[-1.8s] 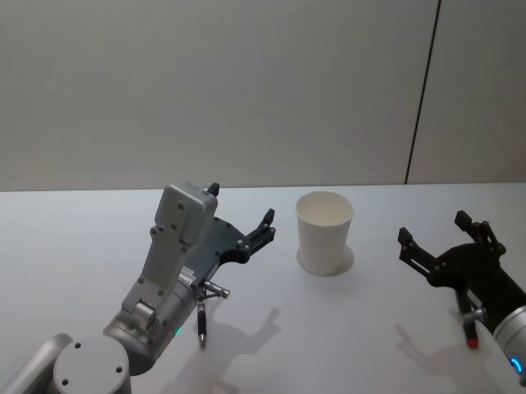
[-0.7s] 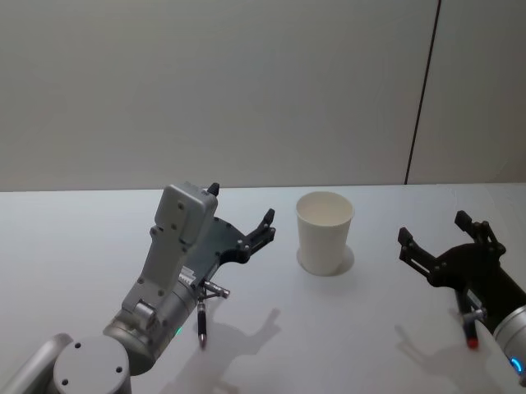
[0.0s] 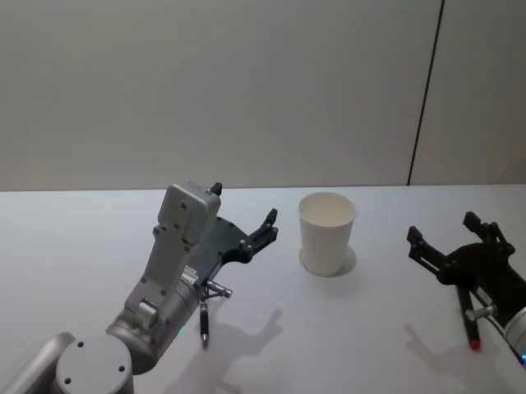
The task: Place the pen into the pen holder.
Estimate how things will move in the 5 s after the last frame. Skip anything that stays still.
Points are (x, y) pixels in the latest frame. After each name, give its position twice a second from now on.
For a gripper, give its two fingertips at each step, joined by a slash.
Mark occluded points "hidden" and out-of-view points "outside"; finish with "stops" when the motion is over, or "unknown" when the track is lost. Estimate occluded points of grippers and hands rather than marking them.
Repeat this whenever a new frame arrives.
robot's right gripper: (409, 233)/(464, 218) (419, 228)/(473, 216) (419, 226)/(471, 219) (413, 237)/(464, 233) (419, 248)/(470, 244) (434, 256)/(486, 251) (448, 259)/(501, 257) (446, 259)/(496, 259) (434, 263)/(483, 264) (428, 269)/(476, 270) (426, 272)/(474, 273)

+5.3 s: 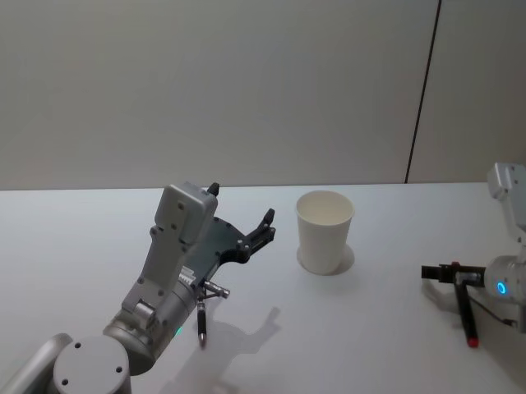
black marker with red ends: (464, 305) (462, 305) (460, 302) (460, 287) (460, 258) (458, 229) (446, 200) (427, 174) (402, 158) (377, 153) (357, 153)
robot's right gripper: (426, 273)/(470, 274) (437, 277)/(459, 277) (446, 277)/(455, 277) (445, 262)/(454, 261) (443, 230)/(453, 229) (440, 197)/(450, 195) (432, 168)/(442, 165) (414, 142)/(424, 138) (390, 126)/(400, 122) (364, 122)/(374, 117) (340, 120)/(349, 116)

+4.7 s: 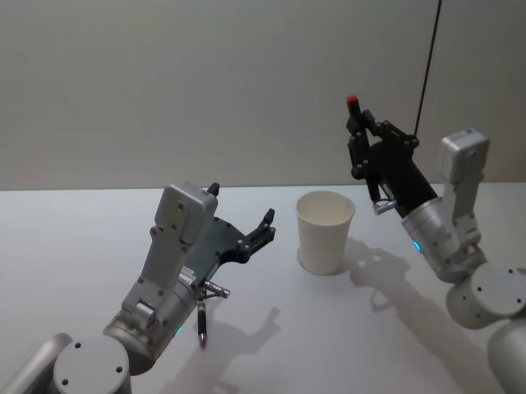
black marker with red ends: (366, 152) (352, 154) (338, 157) (324, 176) (320, 204) (321, 214) stops
robot's right gripper: (353, 121)/(363, 116) (334, 120)/(344, 115) (322, 123)/(331, 119) (313, 134)/(322, 130) (302, 145)/(326, 133) (299, 151)/(342, 130) (320, 150)/(366, 131) (356, 159)/(403, 141) (397, 178)/(446, 162) (430, 204)/(481, 189) (452, 226)/(505, 212)

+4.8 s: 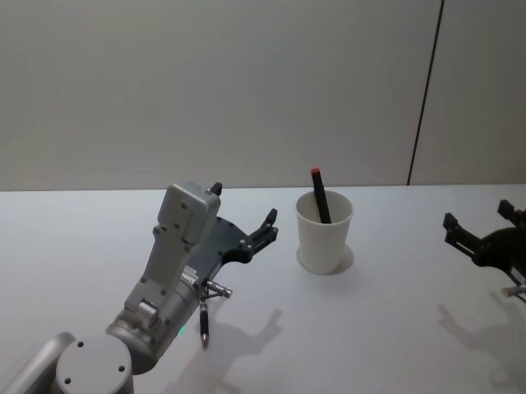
robot's left gripper: (216, 189)/(268, 216) (216, 189)/(268, 216) (215, 191)/(267, 217) (201, 203)/(252, 227) (179, 222)/(230, 244) (163, 239)/(213, 258) (153, 252)/(205, 266) (154, 269)/(207, 280) (161, 283)/(213, 292) (165, 295)/(217, 303) (166, 302)/(218, 311)
robot's right gripper: (445, 220)/(498, 206) (460, 234)/(514, 221) (466, 238)/(520, 225) stops

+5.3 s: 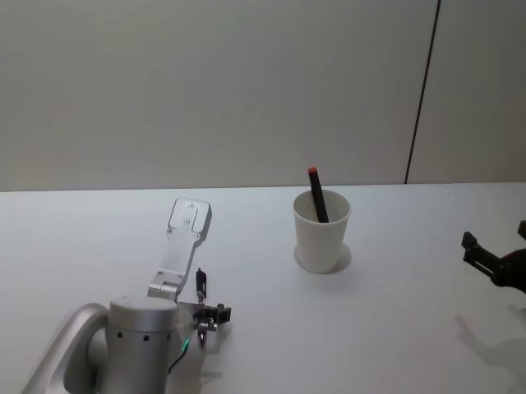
black and clear ballpoint pen: (201, 307) (198, 307) (194, 306) (192, 305) (190, 289) (190, 257) (200, 219) (225, 196) (253, 185) (286, 197) (321, 211)
robot's left gripper: (166, 305)/(218, 313) (167, 308)/(215, 314) (175, 313)/(201, 316) (181, 316)/(188, 318) (179, 304)/(186, 306) (176, 272)/(184, 274) (186, 236)/(194, 238) (208, 208)/(215, 212) (235, 202)/(241, 206) (267, 212)/(273, 217) (300, 226)/(305, 232)

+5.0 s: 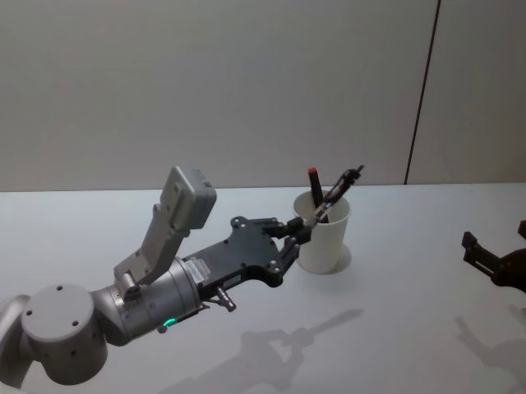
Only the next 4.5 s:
black and clear ballpoint pen: (321, 211) (343, 213) (360, 213) (372, 216) (383, 221) (386, 223) (387, 224) stops
robot's left gripper: (300, 226)/(305, 232) (322, 228)/(327, 235) (335, 226)/(341, 232) (350, 230)/(356, 236) (361, 236)/(367, 243) (364, 239)/(370, 245) stops
robot's right gripper: (467, 240)/(522, 227) (467, 240)/(522, 227) (467, 240)/(522, 227) (467, 240)/(522, 227) (467, 240)/(522, 227) (467, 239)/(522, 227) (464, 236)/(518, 222) (459, 245)/(507, 227) (457, 252)/(493, 235) (454, 253)/(477, 238)

